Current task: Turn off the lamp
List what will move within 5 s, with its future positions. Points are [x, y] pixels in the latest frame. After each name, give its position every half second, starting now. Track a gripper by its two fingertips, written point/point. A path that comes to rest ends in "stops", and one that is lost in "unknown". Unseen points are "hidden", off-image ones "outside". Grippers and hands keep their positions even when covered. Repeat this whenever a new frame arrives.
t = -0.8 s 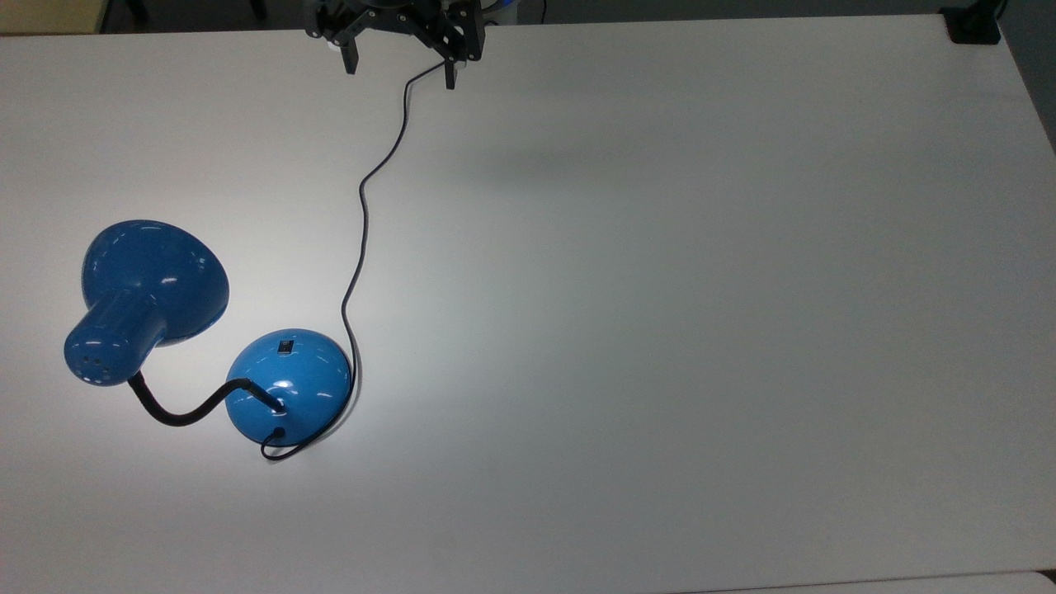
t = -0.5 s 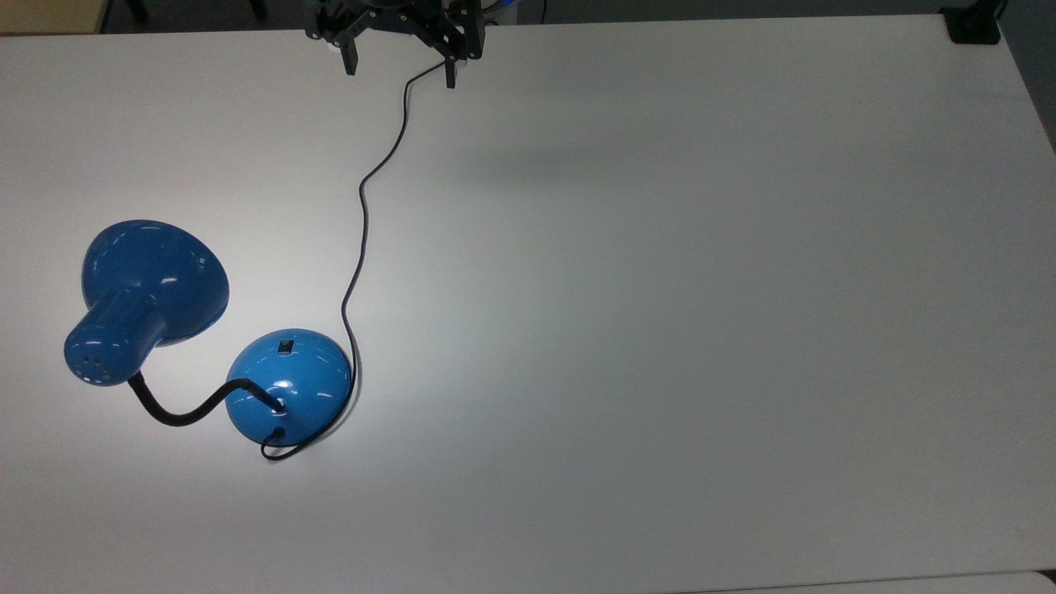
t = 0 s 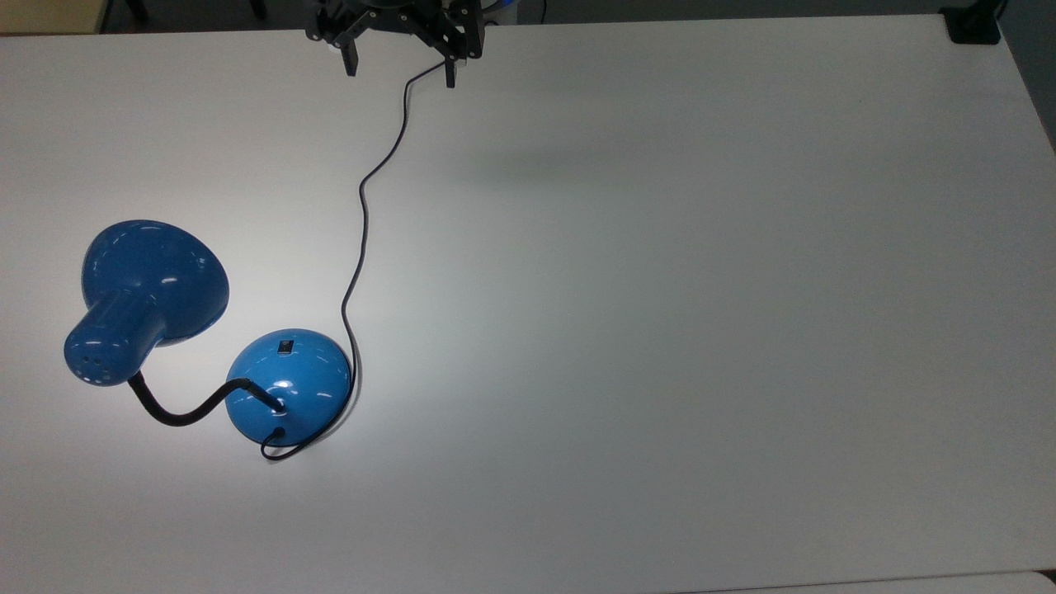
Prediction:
gripper: [358, 70]/[447, 80] [399, 84]/[408, 85] [379, 96]/[380, 96] [297, 181]/[298, 181] [295, 244]/[295, 244] [289, 298]/[290, 298] [285, 326]/[286, 326] [279, 337]/[279, 337] [282, 339]/[282, 339] [283, 339]/[283, 339] [342, 314]/[343, 314]

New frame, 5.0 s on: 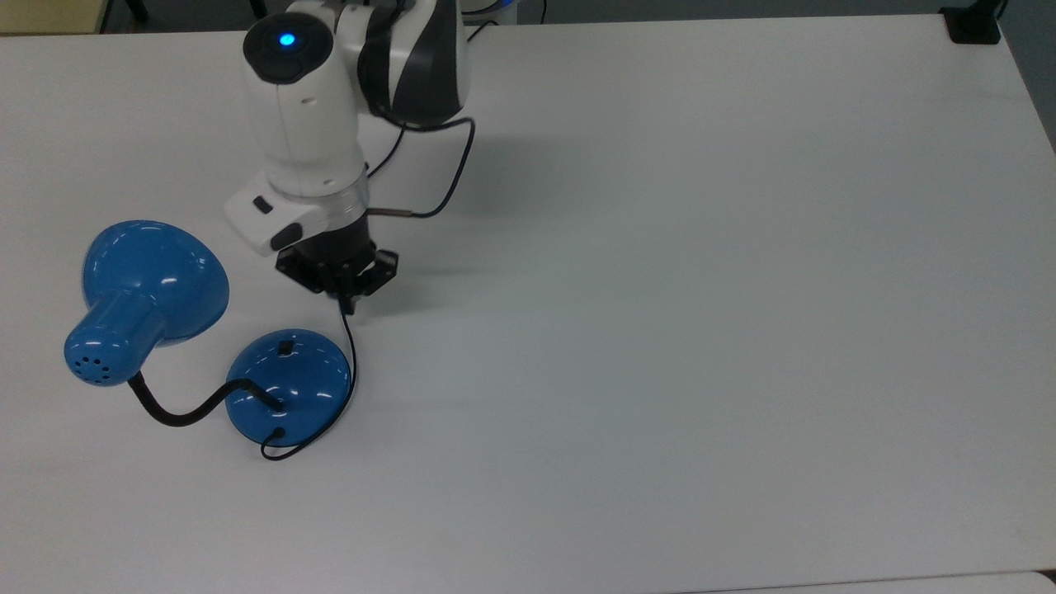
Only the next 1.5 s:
gripper: [347, 309]/[348, 309] [435, 182]/[436, 182] [431, 88]/[444, 87] [376, 62]/[451, 66]

